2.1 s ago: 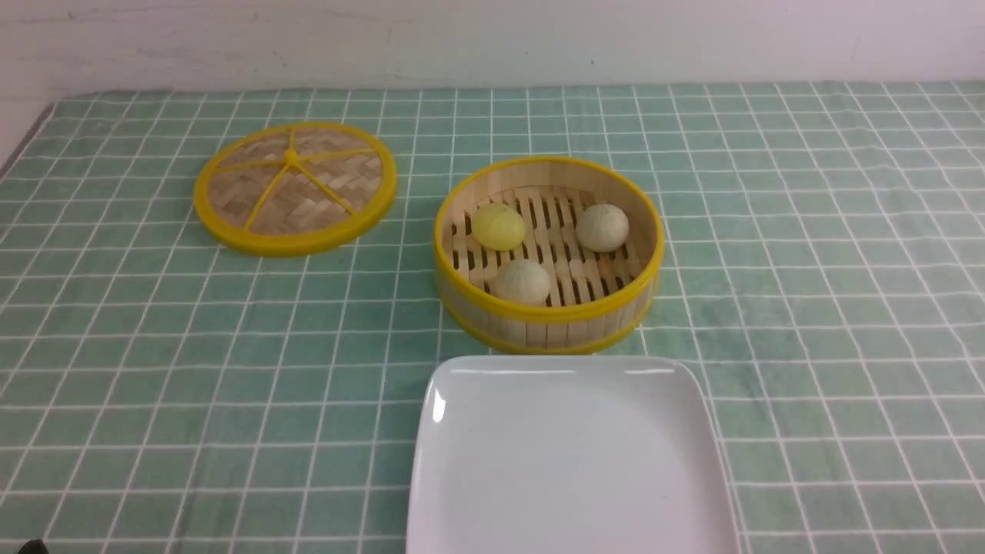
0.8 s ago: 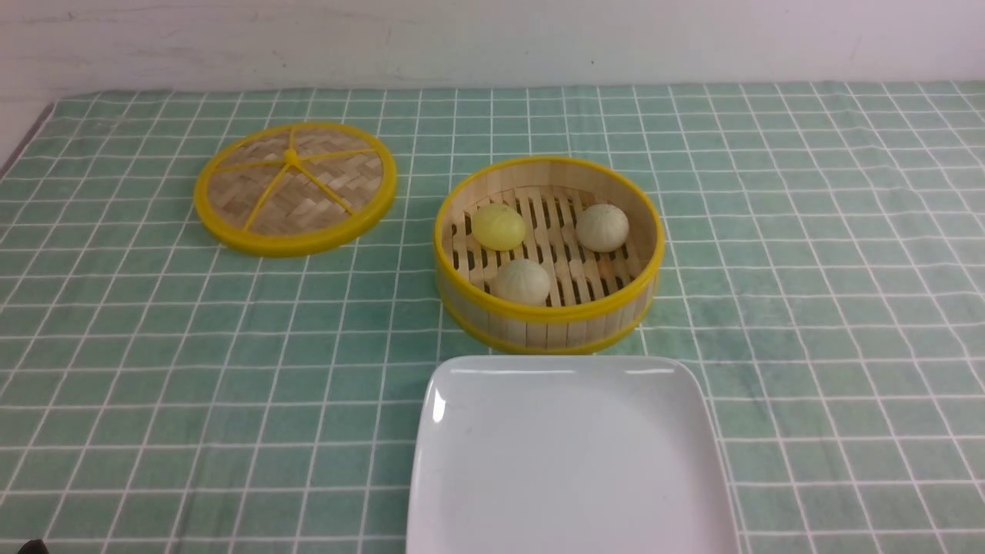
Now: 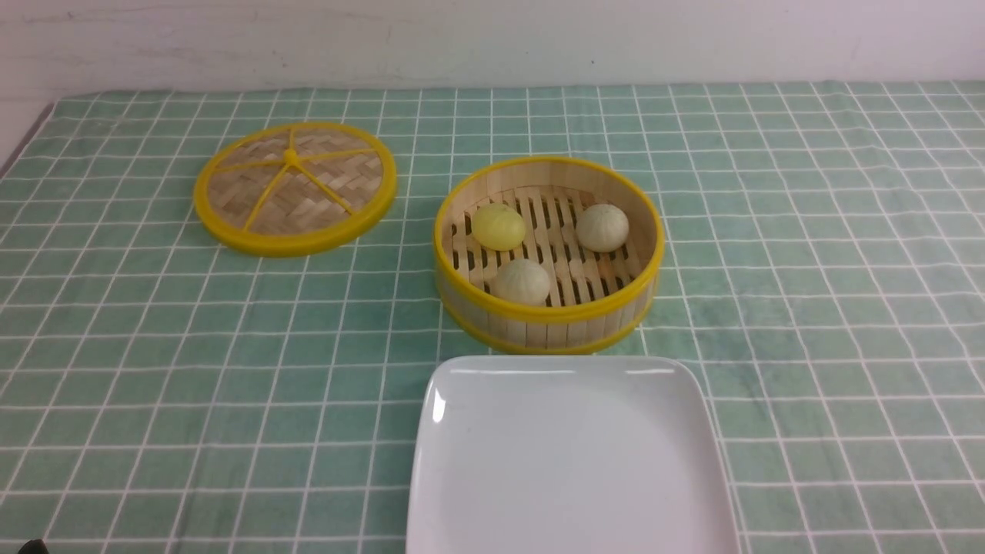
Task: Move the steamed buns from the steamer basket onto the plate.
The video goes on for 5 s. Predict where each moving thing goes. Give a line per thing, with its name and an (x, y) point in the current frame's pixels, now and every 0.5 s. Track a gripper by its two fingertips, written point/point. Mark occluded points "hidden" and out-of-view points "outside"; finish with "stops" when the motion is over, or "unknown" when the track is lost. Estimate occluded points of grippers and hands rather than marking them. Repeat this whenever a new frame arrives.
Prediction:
robot's left gripper: outside outside outside outside outside outside/(13, 513) outside outside outside (74, 292)/(113, 289) (260, 250)/(286, 253)
robot's right gripper: outside outside outside outside outside outside outside outside (923, 43)/(977, 29) outside (679, 106)/(713, 80)

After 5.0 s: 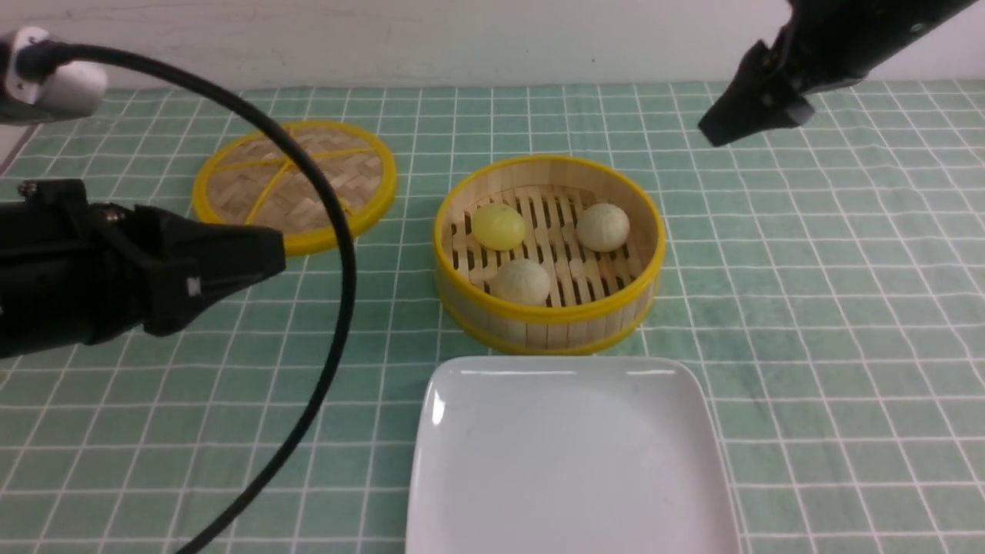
robot's left gripper: (256, 245)/(282, 249) (270, 264)/(295, 267) (275, 257)/(298, 262) (291, 264)/(312, 269) (314, 247)/(335, 252) (450, 204)/(471, 211) (502, 249)/(521, 255) (521, 264)/(542, 275) (523, 236)/(559, 249) (516, 231)/(553, 246) (513, 267)/(545, 279)
robot's right gripper: (690, 97)/(725, 70) (606, 182)/(633, 159) (566, 193)/(591, 165) (571, 214)/(591, 191) (582, 118)/(583, 116) outside outside outside outside outside outside

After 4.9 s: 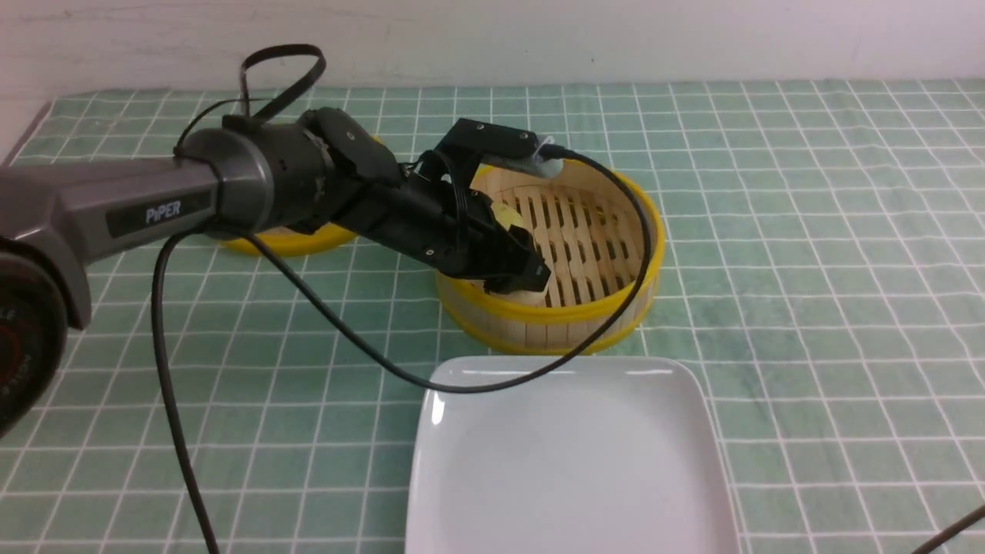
white steamed bun: hidden hidden hidden (688, 325) (676, 379) (661, 419) (653, 444) stops
white steamed bun: (520, 283) (525, 266) (459, 128) (346, 102) (334, 135) (360, 185) (416, 274) (450, 368) (466, 414) (471, 436) (469, 442)
robot's left gripper: (513, 268)/(548, 281) (527, 250)/(529, 251) (403, 71)/(406, 73) (305, 58)/(309, 60) (325, 95)/(329, 97) (346, 147)/(349, 148) (432, 247)/(435, 248) (459, 361)/(462, 363) (478, 415)/(481, 416) (472, 348)/(522, 368) (447, 122)/(496, 134)
robot's right gripper: outside outside outside (649, 239)/(652, 238) (641, 348)/(644, 347) (617, 375)/(630, 368) (603, 155)/(645, 128) outside outside outside outside

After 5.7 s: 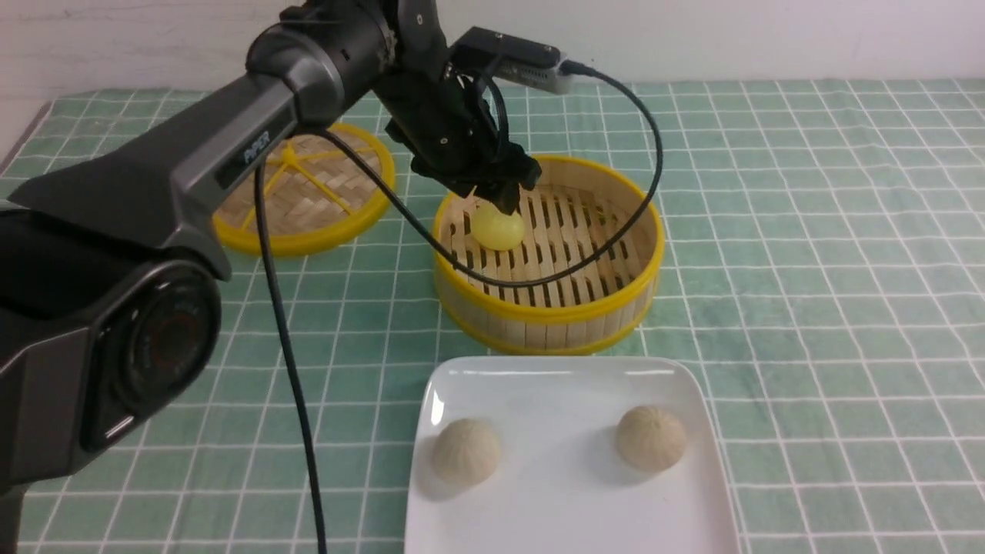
yellow steamed bun: (497, 226) (494, 197) (511, 144) (592, 209) (603, 357) (575, 420) (553, 429) (538, 427) (529, 429) stops
robot's left gripper: (475, 191)/(515, 206) (489, 229)/(510, 237) (497, 129)/(499, 130) (634, 184)/(637, 185) (584, 348)/(587, 350) (573, 415)/(576, 417) (555, 438)/(561, 444) (546, 339)/(615, 388) (490, 96)/(573, 128) outside outside

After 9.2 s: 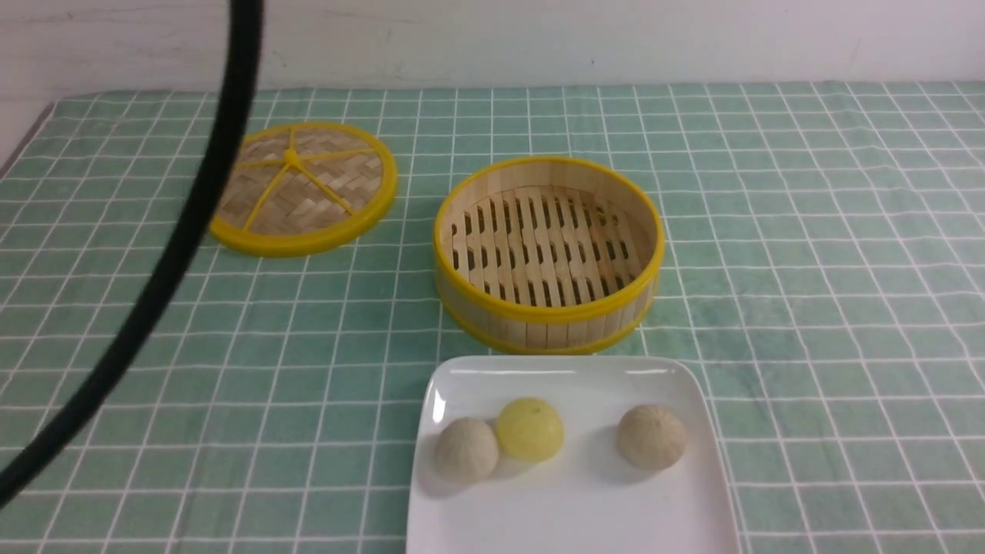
robot's left gripper: outside outside/(12, 180) outside/(14, 456) outside/(10, 538) outside outside stops

